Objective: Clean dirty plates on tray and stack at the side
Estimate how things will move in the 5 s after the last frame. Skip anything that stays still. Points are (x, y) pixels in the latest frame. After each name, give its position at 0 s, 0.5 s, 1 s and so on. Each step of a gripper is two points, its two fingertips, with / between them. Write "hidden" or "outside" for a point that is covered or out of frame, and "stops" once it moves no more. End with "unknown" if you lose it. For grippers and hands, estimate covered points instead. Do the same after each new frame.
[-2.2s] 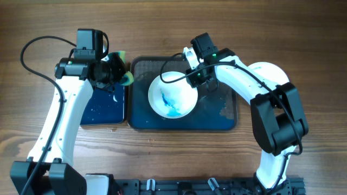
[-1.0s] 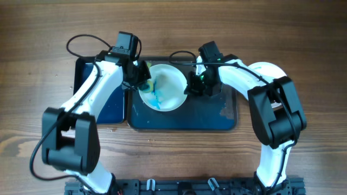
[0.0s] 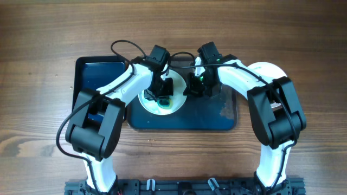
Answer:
white plate with blue stain: (163, 92) (159, 87) (159, 86) (161, 90) (162, 83) (159, 90) (160, 88) (161, 88) (163, 92) (196, 73) (205, 64)
green and yellow sponge: (165, 99) (157, 92) (151, 87) (166, 96) (168, 86) (150, 92) (161, 90) (160, 84) (142, 72) (140, 68) (145, 66)
robot's left gripper: (167, 97)/(167, 97) (156, 89)/(156, 89) (144, 83)/(144, 83) (171, 98)/(172, 98) (162, 80)/(162, 80) (150, 90)/(150, 90) (176, 94)/(176, 94) (150, 85)/(150, 85) (140, 70)/(140, 70) (139, 69)/(139, 69) (144, 67)/(144, 67)
robot's right gripper: (185, 95)/(185, 95) (182, 94)/(183, 94) (182, 94)/(182, 94) (184, 95)/(184, 95) (183, 93)/(184, 93) (182, 96)/(182, 96) (183, 95)/(183, 95) (182, 94)/(182, 94) (187, 96)/(187, 96) (228, 74)/(229, 74) (224, 67)/(224, 67)

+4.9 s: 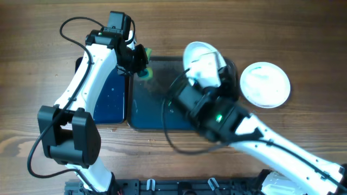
white plate with blue stain: (205, 65) (205, 59) (205, 78) (250, 66) (263, 81) (265, 84) stops
green and yellow sponge: (145, 66) (145, 66) (145, 66) (145, 66) (145, 67) (114, 70) (103, 90) (104, 95) (106, 96) stops
robot's left gripper: (144, 67)/(144, 67) (144, 67)/(145, 67) (144, 67)/(144, 67) (144, 67)/(144, 67) (144, 68)/(144, 68) (116, 71)/(116, 71) (100, 93)/(100, 93) (83, 96)/(109, 90) (76, 80)/(106, 72) stops
robot's right gripper: (227, 68)/(227, 68) (223, 63)/(224, 63) (227, 69)/(228, 69) (292, 72)/(293, 72) (286, 93)/(289, 97) (278, 68)/(289, 76) (249, 62)/(263, 66) (244, 63)/(265, 68) (250, 68)/(284, 64) (261, 84)/(299, 76) (258, 65)/(297, 55)

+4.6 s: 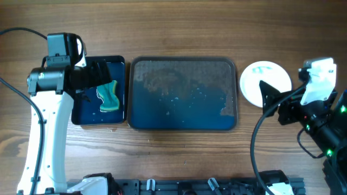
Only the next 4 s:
robot's left gripper: (76, 80)/(106, 72) (77, 80)/(106, 72) (77, 80)/(106, 72) (77, 80)/(106, 72) (77, 80)/(106, 72) (73, 80)/(104, 72) (82, 86)/(112, 84) (92, 104)/(121, 104) (92, 103)/(121, 104)
robot's right gripper: (262, 81)/(301, 74) (254, 71)/(293, 61) (234, 106)/(264, 94) (230, 108)/(258, 96) stops

